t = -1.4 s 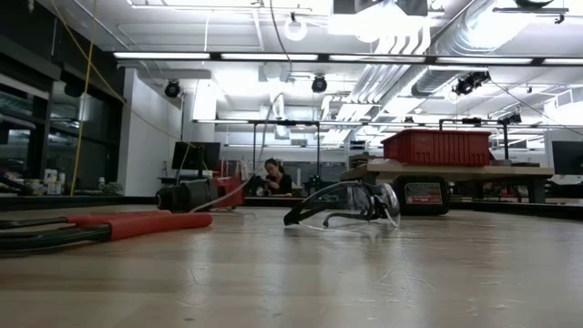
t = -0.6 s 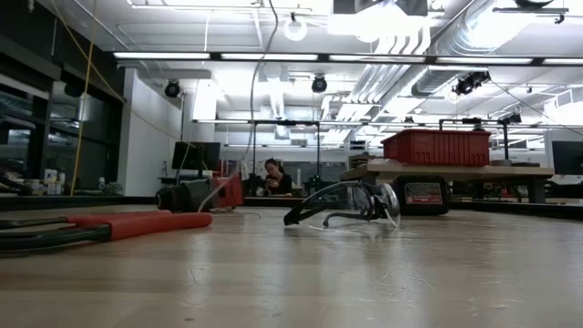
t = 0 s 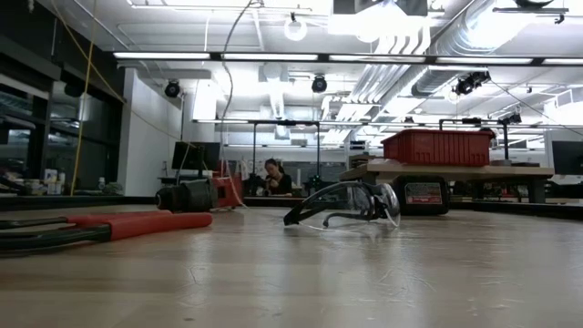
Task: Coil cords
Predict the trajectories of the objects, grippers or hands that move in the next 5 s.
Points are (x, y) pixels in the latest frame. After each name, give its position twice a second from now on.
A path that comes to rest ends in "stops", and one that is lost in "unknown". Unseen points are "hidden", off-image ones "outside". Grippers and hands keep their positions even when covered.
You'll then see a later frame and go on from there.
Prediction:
light gray cord: (225, 111) (222, 111) (219, 111) (216, 111) (214, 111) (217, 114) (276, 109) (362, 126) (324, 117) (285, 108) (271, 98)

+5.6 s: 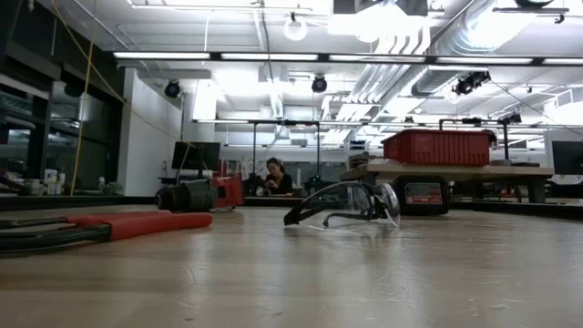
light gray cord: (272, 82) (271, 74) (261, 71) (217, 86) (263, 82) (272, 73) (277, 66) (300, 59) (292, 47) (277, 44) (284, 43)

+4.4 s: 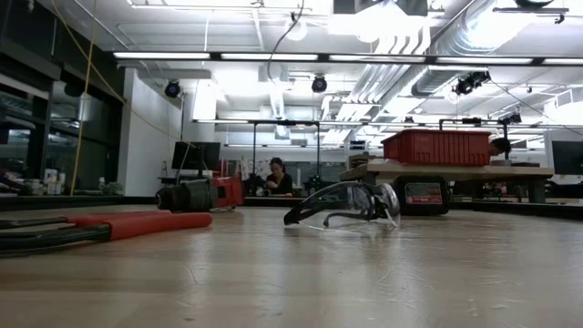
light gray cord: (276, 45) (282, 44) (289, 42) (287, 46) (279, 53) (276, 53) (265, 51) (252, 52) (256, 38) (219, 44) (167, 27)

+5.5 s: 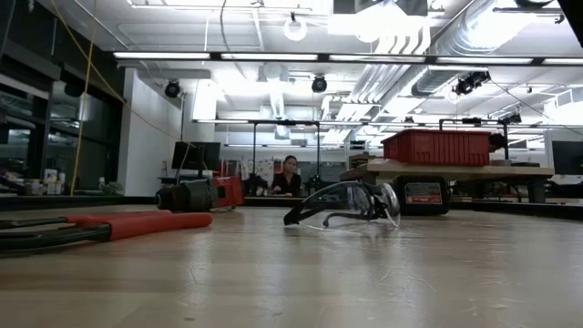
light gray cord: (226, 43) (232, 21) hidden hidden (302, 14) (291, 12) (282, 13) (274, 13) hidden hidden (223, 15)

